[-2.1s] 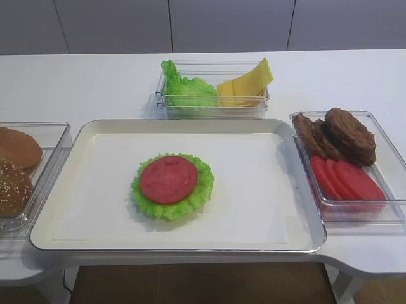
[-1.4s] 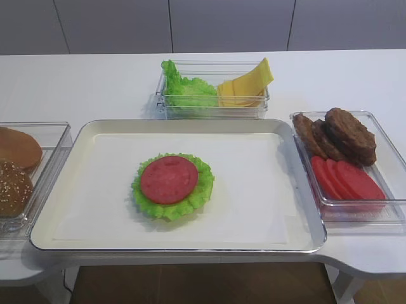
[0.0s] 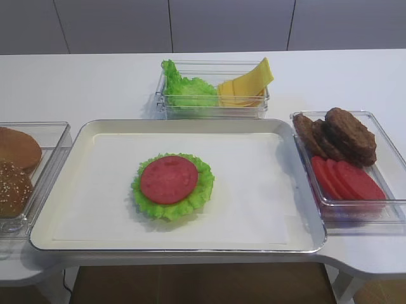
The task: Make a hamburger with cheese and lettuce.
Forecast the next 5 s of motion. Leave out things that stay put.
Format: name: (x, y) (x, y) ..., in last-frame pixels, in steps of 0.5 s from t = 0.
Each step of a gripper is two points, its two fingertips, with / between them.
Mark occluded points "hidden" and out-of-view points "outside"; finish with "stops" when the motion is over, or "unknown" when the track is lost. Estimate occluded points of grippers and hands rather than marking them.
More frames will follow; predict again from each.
robot's right gripper: outside outside (342, 103)/(373, 101) (323, 115)/(349, 112) (320, 116)/(346, 112) (319, 119)/(345, 115) (320, 122)/(345, 118) (319, 123)/(344, 118) (326, 130)/(351, 125) stops

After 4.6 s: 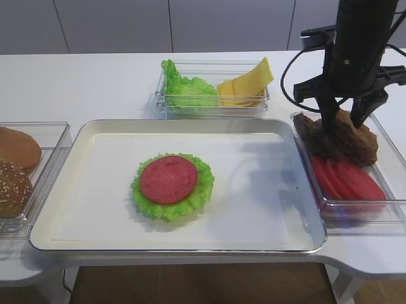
brown meat patty: (354, 132) (354, 132) (356, 133) (358, 133) (356, 130) (351, 122) (343, 109) (337, 98) (322, 92) (289, 103) (254, 125)
robot's right gripper: (326, 130)/(351, 125) (326, 130)/(351, 125) (326, 130)/(350, 125) (333, 128)/(345, 125) (333, 113)/(345, 111) (337, 97)/(347, 96) (328, 94)/(339, 93) (332, 77)/(343, 77) (318, 71)/(329, 72) (278, 83)/(288, 83) (242, 114)/(253, 112)

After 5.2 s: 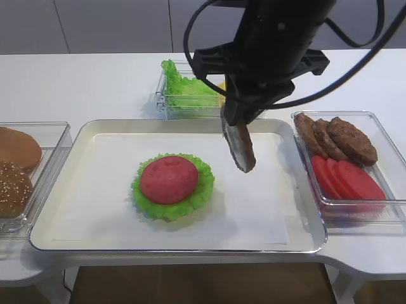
brown meat patty: (238, 137) (218, 141) (205, 147) (196, 143) (187, 131) (183, 133) (180, 135) (184, 140) (188, 145) (187, 150) (187, 150)
robot's right gripper: (228, 121)/(238, 120) (201, 116)/(211, 115) (195, 125)/(206, 124) (179, 116)/(190, 113) (171, 115)/(181, 112) (159, 133)/(169, 129) (161, 122)/(171, 118) (160, 121)/(170, 116) (170, 130)/(179, 125) (166, 135)/(176, 130) (168, 134)/(177, 129)

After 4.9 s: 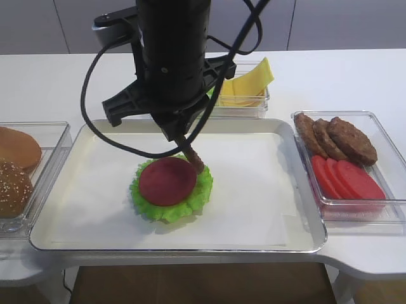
brown meat patty: (187, 150) (188, 148) (187, 150) (190, 147) (195, 159) (193, 161) (189, 165) (173, 175) stops
robot's right gripper: (167, 135)/(176, 130) (168, 133)/(178, 128) (166, 136)/(176, 131) (169, 132)/(179, 127) (174, 147)/(184, 142) (173, 148)/(183, 143) (168, 152)/(181, 146) (160, 153)/(179, 144) (147, 149)/(175, 139) (181, 86)/(225, 77) (296, 33)/(342, 26)

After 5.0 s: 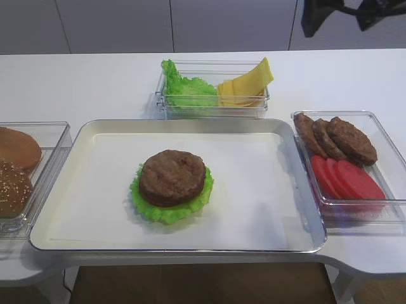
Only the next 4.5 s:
robot's right gripper: (303, 32)/(350, 25) (387, 43)/outside outside outside stops

